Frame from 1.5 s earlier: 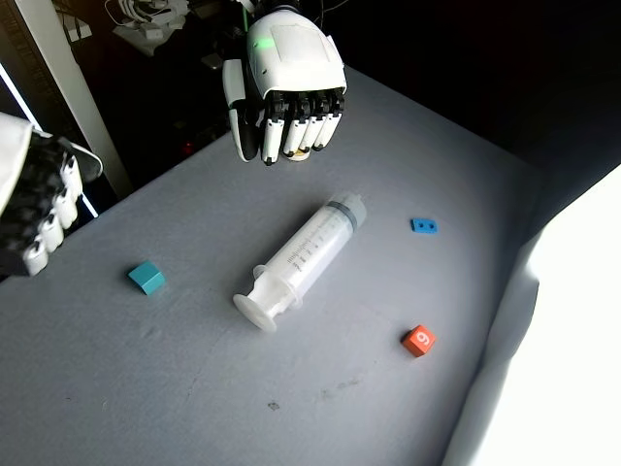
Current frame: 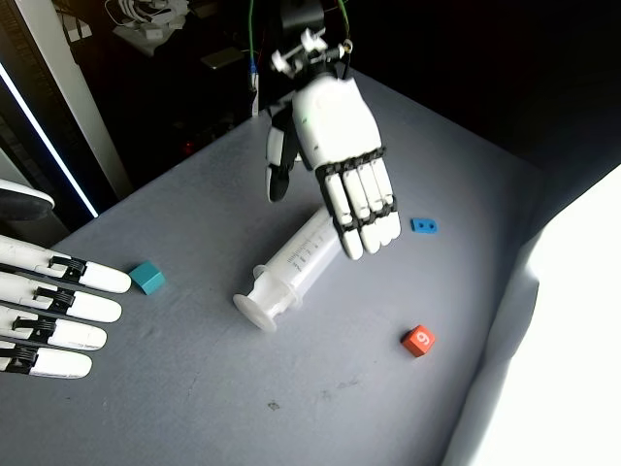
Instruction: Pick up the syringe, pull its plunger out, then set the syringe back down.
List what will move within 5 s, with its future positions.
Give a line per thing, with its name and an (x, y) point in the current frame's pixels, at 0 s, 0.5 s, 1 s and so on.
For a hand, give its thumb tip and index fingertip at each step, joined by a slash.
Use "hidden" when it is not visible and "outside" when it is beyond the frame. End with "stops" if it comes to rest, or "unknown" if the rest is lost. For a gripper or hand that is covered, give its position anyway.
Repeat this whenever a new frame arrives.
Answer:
large clear plastic syringe: (301, 261) (299, 259) (296, 257) (294, 255) (288, 253) (283, 249) (287, 230) (289, 225) stops
left robot hand: (52, 204)/(130, 282) (70, 192)/(149, 268) (87, 179)/(168, 254) (105, 167)/(187, 240) (111, 185)/(186, 267) (113, 193)/(191, 266) (122, 186)/(206, 257) (144, 208)/(237, 267) (169, 238)/(271, 282) (194, 268)/(306, 297) (219, 276)/(324, 299)
right robot hand: (275, 201)/(356, 258) (278, 212)/(351, 266) (282, 222)/(345, 274) (286, 233)/(340, 282) (275, 233)/(325, 264) (271, 226)/(322, 257) (276, 206)/(329, 241) (277, 201)/(331, 236) (276, 200)/(331, 233) stops

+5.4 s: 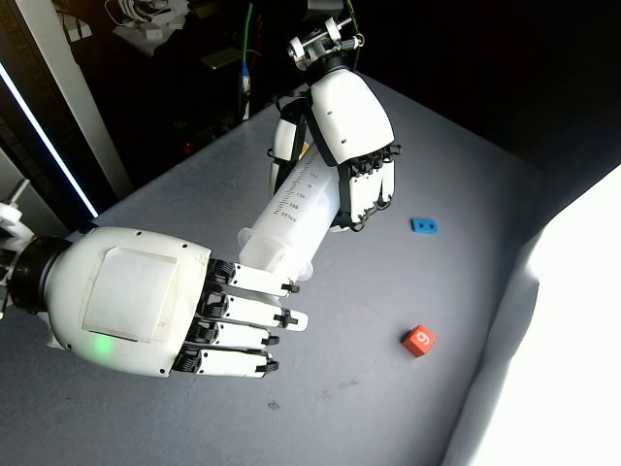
large clear plastic syringe: (292, 223) (287, 224) (270, 225) (246, 239) (220, 259) (202, 274) (196, 281) (218, 284) (252, 281) (261, 263) (264, 250)
left robot hand: (233, 281)/(296, 289) (226, 282)/(292, 290) (199, 283)/(268, 290) (156, 291)/(225, 313) (111, 316)/(176, 347) (81, 339)/(143, 374) (70, 349)/(135, 388) (77, 327)/(147, 421) (93, 294)/(169, 456) (96, 305)/(176, 445) (99, 311)/(182, 434)
right robot hand: (278, 198)/(334, 230) (273, 198)/(329, 231) (261, 193)/(315, 233) (251, 192)/(305, 235) (247, 190)/(300, 235) (250, 189)/(302, 235) (259, 189)/(309, 231) (272, 190)/(324, 227) (285, 191)/(338, 222) (289, 187)/(337, 218) (289, 186)/(333, 216)

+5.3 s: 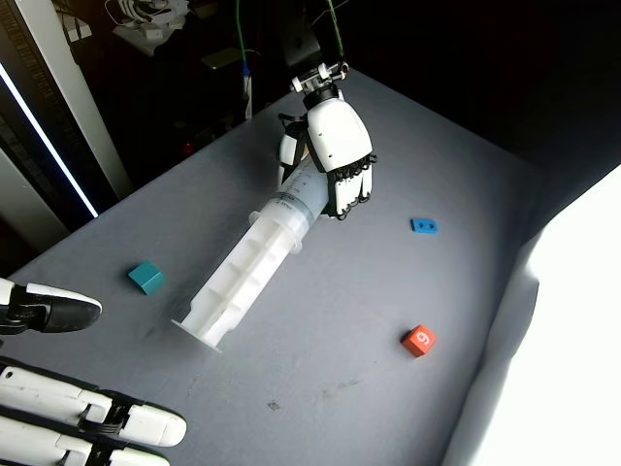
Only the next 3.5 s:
large clear plastic syringe: (262, 247) (268, 239) (271, 237) (275, 244) stops
left robot hand: (101, 310)/(185, 429) (102, 308)/(191, 410) (105, 295)/(199, 381) (106, 295)/(199, 378) (107, 279)/(204, 346) (103, 267)/(178, 319) (92, 259)/(105, 301) (85, 254)/(61, 290)
right robot hand: (284, 187)/(328, 216) (281, 190)/(323, 212) (279, 190)/(329, 213) (269, 195)/(343, 229) (262, 191)/(342, 230) (252, 180)/(324, 211) (236, 158)/(278, 164) (226, 145)/(251, 135)

